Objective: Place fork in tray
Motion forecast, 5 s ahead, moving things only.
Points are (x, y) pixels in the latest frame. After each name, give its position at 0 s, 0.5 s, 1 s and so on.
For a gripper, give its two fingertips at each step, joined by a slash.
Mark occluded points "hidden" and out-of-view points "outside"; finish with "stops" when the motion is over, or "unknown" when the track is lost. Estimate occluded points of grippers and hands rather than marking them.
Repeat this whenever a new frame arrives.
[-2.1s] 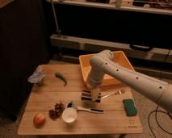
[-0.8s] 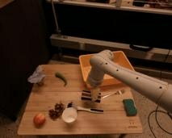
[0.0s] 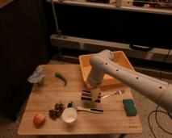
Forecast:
robot's right gripper: (88, 84)/(94, 100) (88, 84)/(94, 100) (89, 83)/(95, 98) (103, 69)/(107, 85) (113, 66)/(115, 81) (113, 66)/(115, 81) (120, 71)/(119, 84) (128, 76)/(124, 86) (132, 81)/(125, 88) (135, 81)/(128, 89) (138, 82)/(130, 90)

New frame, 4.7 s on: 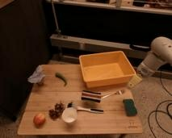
robot's right gripper: (136, 81)/(129, 89) (138, 81)/(129, 89) (140, 81)/(127, 85) (141, 81)/(127, 84) (141, 81)/(127, 83) (140, 81)/(126, 82) (141, 81)/(127, 82) (140, 79)/(127, 81) (140, 78)/(128, 79) (142, 77)/(131, 77) (147, 76)/(134, 75)

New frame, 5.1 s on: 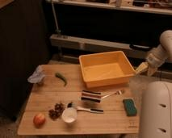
robot's right gripper: (147, 76)/(134, 76) (147, 77)/(135, 77) (145, 81)/(134, 82) (145, 81)/(134, 82) (144, 83)/(134, 84) (142, 86)/(134, 87) (139, 87)/(134, 88) (137, 89)/(131, 90) (134, 90)/(128, 90) (132, 90)/(126, 90) (131, 90)/(125, 90)

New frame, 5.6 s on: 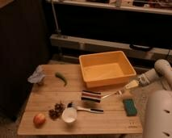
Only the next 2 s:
robot's right gripper: (129, 90)/(124, 90) (130, 90)/(124, 89) (130, 90)/(124, 89) (128, 91)/(123, 88) (128, 89)/(123, 86)

